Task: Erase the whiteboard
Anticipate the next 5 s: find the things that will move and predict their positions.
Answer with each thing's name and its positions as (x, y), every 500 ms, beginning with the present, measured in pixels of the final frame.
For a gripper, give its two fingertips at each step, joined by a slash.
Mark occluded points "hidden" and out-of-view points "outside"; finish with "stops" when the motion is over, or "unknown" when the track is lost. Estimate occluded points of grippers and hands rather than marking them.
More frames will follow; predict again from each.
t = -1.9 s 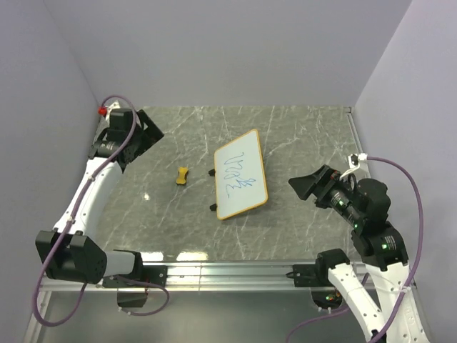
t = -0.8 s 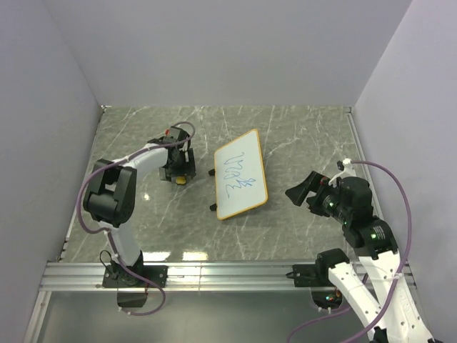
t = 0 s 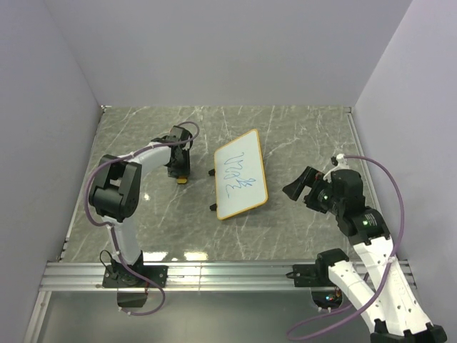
yellow bone-shaped eraser: (182, 176) (190, 176) (221, 172) (251, 182) (256, 182) (229, 192) (220, 199) (231, 205) (248, 216) (249, 196) (258, 188)
robot's left gripper: (179, 177)/(186, 177) (182, 177)/(186, 177) (221, 172)/(225, 172) (250, 183)/(254, 183) (257, 182)/(261, 183) (235, 190)/(238, 190) (219, 199)/(222, 198) (234, 206)/(238, 207) (253, 217)/(257, 218) (249, 200)/(253, 200) (263, 181)/(266, 181)
robot's right gripper: (285, 188)/(304, 197) (271, 160)/(288, 168) (261, 162)/(272, 167) (256, 167)/(258, 168) (257, 167)/(257, 167) (257, 167)/(257, 167) (255, 165)/(255, 165) (257, 162)/(258, 163) (259, 162)/(260, 162) (258, 163)/(259, 164) (258, 170)/(259, 170)

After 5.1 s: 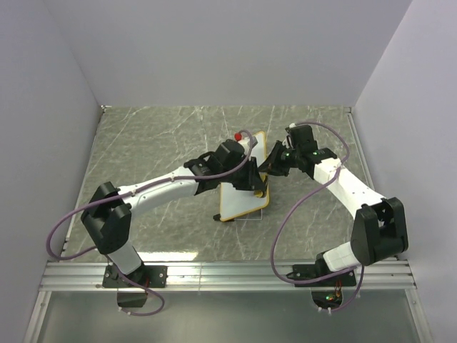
yellow bone-shaped eraser: (260, 188) (254, 183) (242, 177) (228, 169) (234, 164) (250, 165) (251, 164) (236, 161) (230, 158) (236, 151) (252, 147)
robot's left gripper: (261, 187)/(265, 187) (254, 184)/(257, 184) (245, 180)/(248, 180) (225, 170)/(229, 169) (236, 166)/(240, 166) (253, 168)/(257, 168) (253, 168)/(257, 167) (233, 165)/(236, 164) (230, 159)/(234, 159) (234, 155)/(237, 154) (254, 149)/(258, 148)

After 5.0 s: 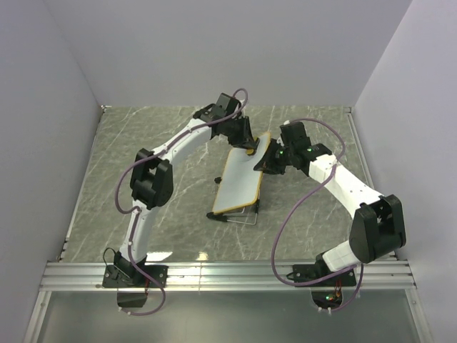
yellow bone-shaped eraser: (252, 147) (261, 148) (235, 157) (240, 155) (235, 160) (230, 150) (194, 158) (180, 190) (181, 200) (186, 198) (186, 198)
yellow-framed whiteboard: (242, 173) (241, 175) (240, 173) (240, 173) (240, 175) (236, 188) (236, 194) stops
robot's left gripper: (253, 149)/(257, 148) (262, 150)/(265, 149) (234, 160)/(238, 159) (236, 158)/(239, 157) (237, 162)/(240, 161) (229, 153)/(233, 152) (193, 157)/(197, 155) (178, 192)/(182, 190) (167, 202)/(187, 196) (168, 191)/(192, 185) (168, 162)/(192, 152)
robot's right gripper: (255, 170)/(256, 170) (255, 171)/(256, 171) (254, 169)/(255, 169) (253, 167)/(254, 168) (255, 172)/(256, 172) (250, 181)/(251, 181) (249, 187)/(249, 187) (246, 186)/(254, 187) (245, 170)/(262, 172) (266, 159)/(287, 160) (274, 170)/(290, 171)

